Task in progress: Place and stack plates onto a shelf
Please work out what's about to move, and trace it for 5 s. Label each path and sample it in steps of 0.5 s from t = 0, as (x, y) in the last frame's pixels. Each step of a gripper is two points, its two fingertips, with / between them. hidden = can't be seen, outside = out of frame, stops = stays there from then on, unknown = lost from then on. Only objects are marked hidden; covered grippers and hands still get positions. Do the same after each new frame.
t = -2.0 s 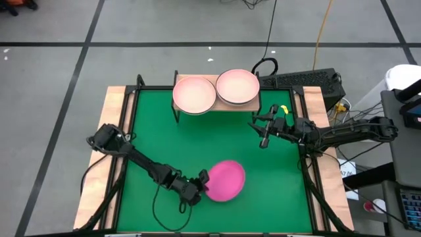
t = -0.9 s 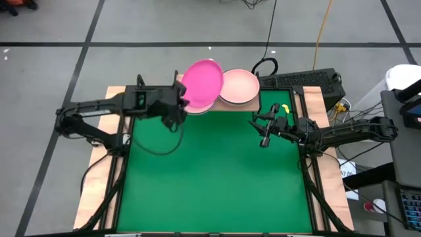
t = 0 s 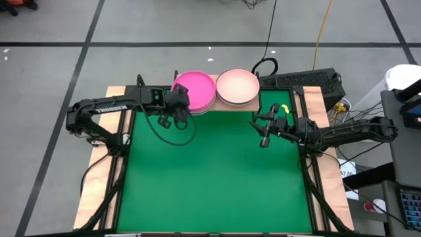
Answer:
magenta plate: (193, 90) (192, 91) (193, 90) (196, 87) (201, 83) (203, 77) (199, 82) (196, 87) (194, 87) (195, 90) (195, 93)
robot's left gripper: (182, 105)/(181, 106) (181, 105)/(180, 107) (181, 105)/(181, 107) (186, 103)/(186, 105) (192, 100)/(191, 101) (198, 95)/(198, 97) (193, 100)/(193, 101) (188, 105)/(187, 107) (186, 106)/(186, 108) (186, 106)/(186, 107) (186, 103)/(185, 111)

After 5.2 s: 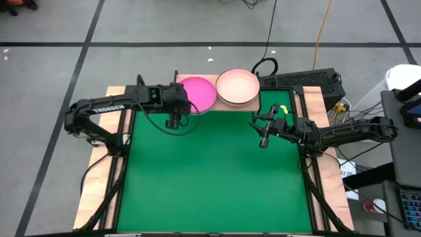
robot's left gripper: (186, 102)/(185, 111) (184, 108)/(181, 117) (186, 111)/(185, 118) (195, 89)/(197, 96) (188, 81)/(191, 87) (152, 82)/(152, 82) (141, 93)/(141, 93) (148, 115)/(148, 115) (161, 125)/(161, 125) stops
robot's right gripper: (248, 122)/(250, 116) (248, 122)/(250, 116) (248, 122)/(250, 116) (248, 122)/(250, 116) (249, 122)/(251, 116) (268, 109)/(270, 106) (270, 118)/(270, 118) (265, 128)/(265, 128) (262, 131)/(262, 131) stops

